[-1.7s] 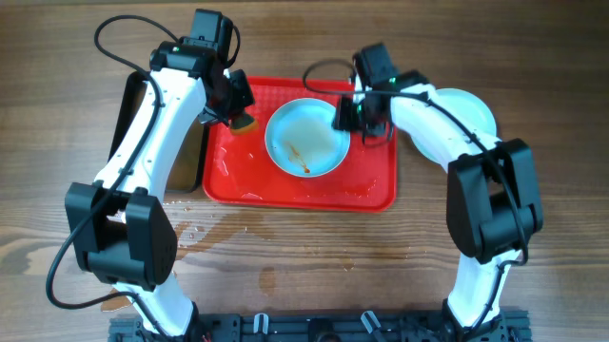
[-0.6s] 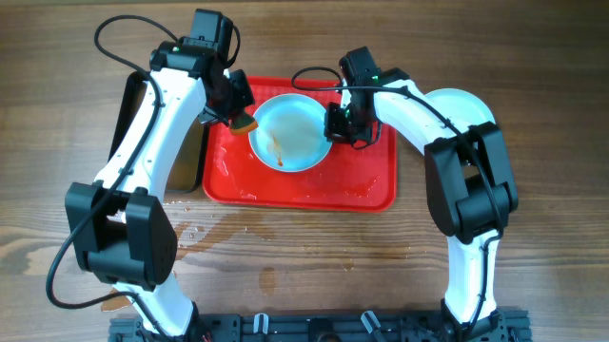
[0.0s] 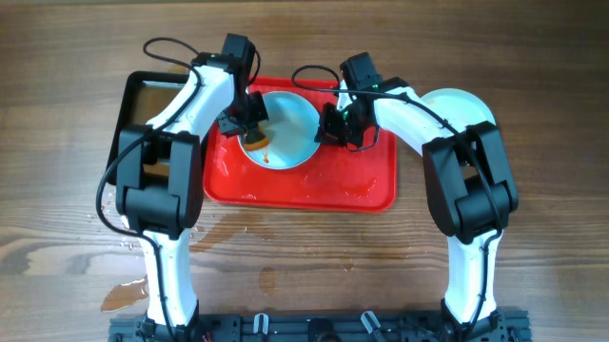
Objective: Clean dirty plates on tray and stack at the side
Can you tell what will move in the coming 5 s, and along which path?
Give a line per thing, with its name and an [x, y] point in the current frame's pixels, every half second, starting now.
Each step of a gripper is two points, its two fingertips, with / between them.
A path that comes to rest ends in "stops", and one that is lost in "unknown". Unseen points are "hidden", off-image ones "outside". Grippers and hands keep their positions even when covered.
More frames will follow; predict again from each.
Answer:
light blue plate with sauce stain: [280, 130] [279, 132] [278, 133] [276, 137] [273, 142] [278, 132] [275, 137] [275, 136] [333, 117] [430, 89] [494, 65]
green and orange sponge: [255, 141] [270, 144] [286, 148] [279, 151] [256, 153] [281, 145] [279, 152] [266, 145] [246, 129] [232, 121] [229, 119]
robot's left gripper: [253, 130]/[253, 130] [291, 135]/[291, 135] [254, 151]/[254, 151] [300, 120]/[300, 120] [241, 159]/[242, 159] [290, 127]/[290, 127] [256, 152]/[256, 152] [290, 119]/[290, 119] [228, 95]/[228, 95] [225, 105]/[225, 105] [225, 106]/[225, 106]
robot's right gripper: [318, 140]/[319, 140] [318, 140]/[318, 140] [313, 143]/[314, 143] [317, 141]/[317, 141] [312, 143]/[312, 143] [318, 139]/[318, 139] [313, 143]/[313, 143] [316, 141]/[316, 141] [320, 142]/[320, 142] [475, 109]/[476, 109] [551, 98]/[551, 98]

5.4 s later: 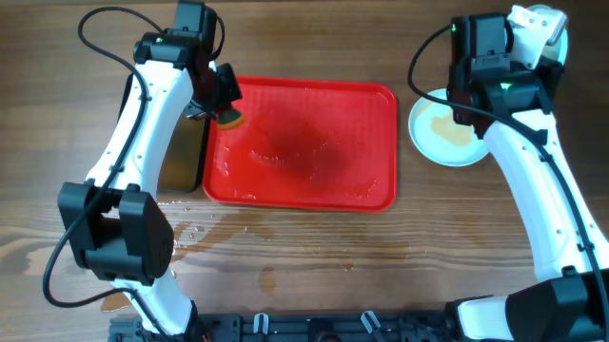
light blue plate with sauce stain: [539, 46] [406, 67] [379, 87] [422, 105] [439, 116] [453, 124] stops
green and orange sponge: [229, 119] [214, 121] [191, 128] [164, 136] [156, 141] [150, 145] stops
robot's left gripper: [225, 104]/[225, 104] [220, 107]/[220, 107] [170, 131]/[170, 131] [154, 124]/[154, 124] [138, 142]/[167, 122] [125, 120]/[164, 90] [128, 116]/[168, 86] stops
robot's right gripper: [563, 69]/[564, 70] [465, 65]/[465, 65] [346, 122]/[346, 122] [465, 126]/[465, 127] [485, 144]/[497, 153] [489, 89]/[533, 111] [514, 138]/[556, 169] [468, 140]/[519, 148] [435, 172]/[481, 173] stops

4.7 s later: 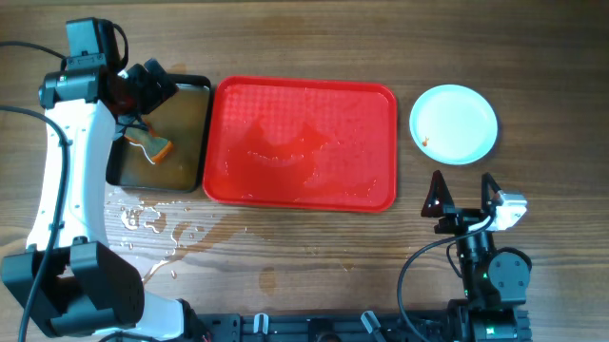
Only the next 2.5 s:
robot's left gripper: [129, 116]/[168, 87] [119, 96]/[161, 66] [144, 159]/[194, 155] [156, 180]/[206, 181] stops

